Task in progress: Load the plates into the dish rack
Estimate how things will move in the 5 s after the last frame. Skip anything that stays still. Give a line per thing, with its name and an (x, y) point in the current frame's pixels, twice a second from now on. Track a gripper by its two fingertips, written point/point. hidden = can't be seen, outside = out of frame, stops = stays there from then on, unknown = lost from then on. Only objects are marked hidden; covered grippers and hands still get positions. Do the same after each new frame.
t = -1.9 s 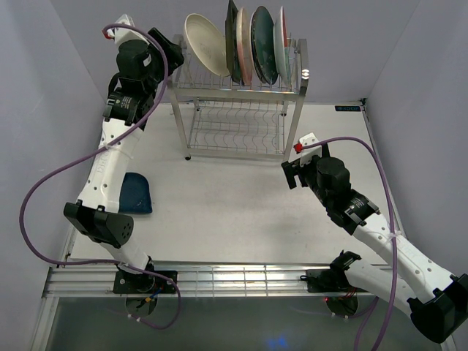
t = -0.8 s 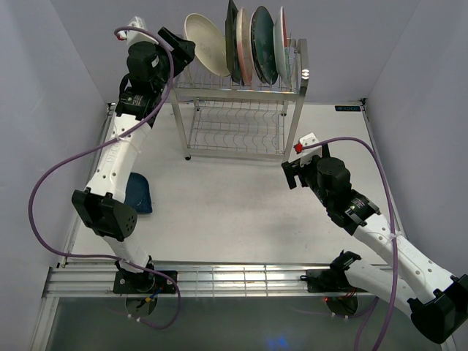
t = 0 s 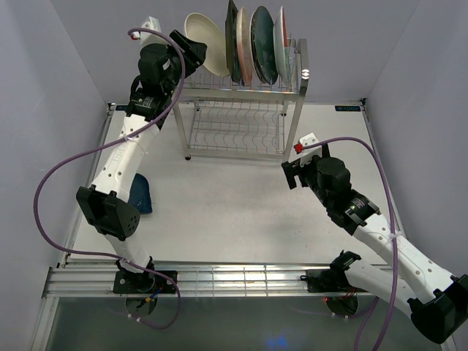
cream round plate: (208, 45) (212, 43) (220, 45) (224, 47) stops
robot's left gripper: (191, 54)/(203, 45) (200, 53)/(212, 46) (210, 50)/(225, 44) (206, 53)/(221, 46) (201, 59)/(222, 51) (169, 94)/(192, 81) (143, 161)/(162, 145) (139, 203)/(153, 182) (135, 226)/(145, 203) (133, 223)/(142, 201) (131, 221)/(138, 199)

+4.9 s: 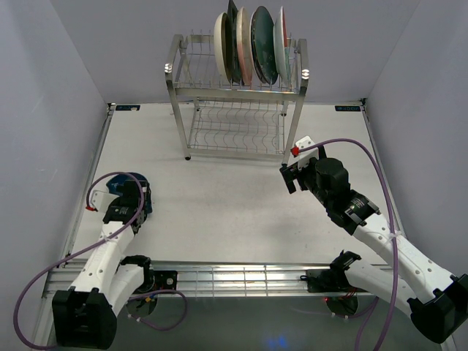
dark blue shell-shaped plate: (132, 193) (133, 191) (134, 189) (136, 187) (158, 186) (167, 186) stops
robot's left gripper: (131, 221)/(138, 198) (135, 221)/(139, 202) (140, 215)/(142, 203) (144, 207)/(145, 205) (159, 209)/(160, 207) (169, 208)/(170, 206) (163, 216)/(171, 199) (149, 222)/(161, 203) (140, 217)/(152, 198) (144, 206)/(157, 190) (147, 199)/(154, 189)

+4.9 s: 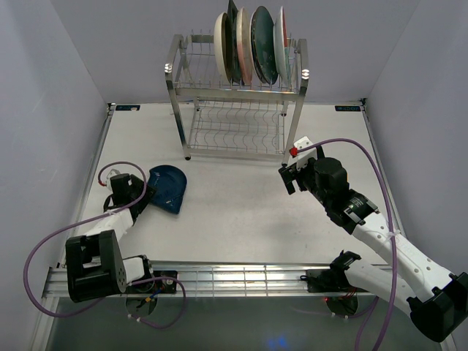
dark blue shell-shaped plate: (167, 188) (168, 187) (169, 186) (163, 191) (160, 187) (147, 156) (138, 128) (136, 111) (138, 106) (142, 86) (147, 67)
robot's left gripper: (146, 200)/(155, 189) (151, 196)/(155, 190) (153, 195)/(154, 194) (147, 201)/(148, 200) (144, 198)/(144, 197) (126, 168)/(127, 166) (116, 139)/(117, 138) (112, 121)/(113, 120) (122, 119)/(123, 118) (124, 105)/(125, 104) (124, 74)/(125, 72)

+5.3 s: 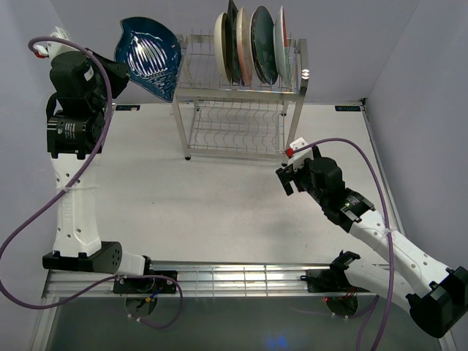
dark blue shell-shaped plate: (149, 57) (188, 47) (177, 29) (183, 28) (191, 28) (199, 29) (201, 35) (202, 40) (200, 42) (200, 42) (202, 47)
robot's left gripper: (124, 66)/(125, 65) (161, 53)/(162, 52) (153, 35)/(154, 34) (164, 25)/(166, 24) (168, 31)/(170, 29) (186, 36)/(188, 35) (188, 36)/(189, 36) (187, 38)/(189, 38) (182, 37)/(184, 37) (185, 41)/(186, 41) (190, 45)/(191, 44)

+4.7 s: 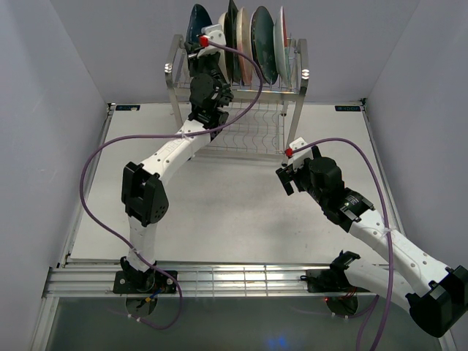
dark blue shell-shaped plate: (201, 43) (201, 48) (198, 51) (197, 51) (197, 51) (197, 51) (197, 51) (198, 51) (199, 51) (203, 49) (209, 51)
robot's left gripper: (187, 42)/(188, 41) (189, 46)/(191, 45) (194, 46)/(202, 44) (194, 47)/(208, 43) (142, 29)/(164, 17) (147, 33)/(165, 21) (165, 49)/(180, 38) (167, 45)/(182, 37) (177, 42)/(192, 37) (185, 39)/(194, 36) (198, 41)/(209, 39)

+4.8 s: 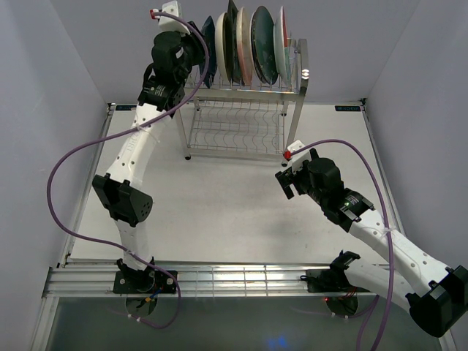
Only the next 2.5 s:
robot's left gripper: (197, 41)/(207, 38) (197, 44)/(212, 40) (192, 44)/(212, 38) (176, 66)/(198, 58) (163, 126)/(183, 119) (173, 175)/(190, 170)
robot's right gripper: (282, 180)/(303, 165) (282, 180)/(303, 165) (282, 180)/(303, 165) (284, 178)/(305, 163) (290, 174)/(313, 160) (302, 190)/(326, 178)

